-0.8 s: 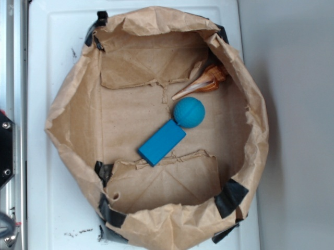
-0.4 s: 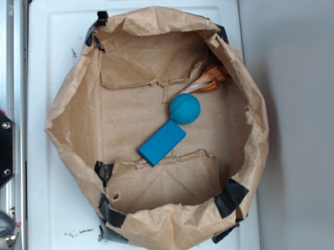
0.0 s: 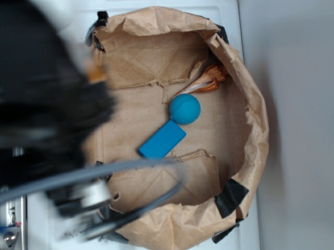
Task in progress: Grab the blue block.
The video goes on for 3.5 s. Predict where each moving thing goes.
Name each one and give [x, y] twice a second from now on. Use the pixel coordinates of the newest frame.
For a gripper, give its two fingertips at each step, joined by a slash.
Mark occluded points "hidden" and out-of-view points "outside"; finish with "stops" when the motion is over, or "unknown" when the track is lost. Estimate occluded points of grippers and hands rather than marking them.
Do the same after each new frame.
blue rectangular block: [162, 143] hidden hidden [162, 143] [162, 143] [165, 122] [168, 102] [171, 86]
blue ball: [185, 109] hidden [185, 109] [185, 109] [185, 109] [188, 109] [191, 110] [194, 110]
robot gripper: [83, 185]/[52, 99] [134, 178]/[106, 102] [163, 174]/[136, 112] [168, 161]/[139, 112] [177, 161]/[148, 121] [177, 142]/[149, 107] [176, 124]/[150, 93] [176, 108]/[151, 81]

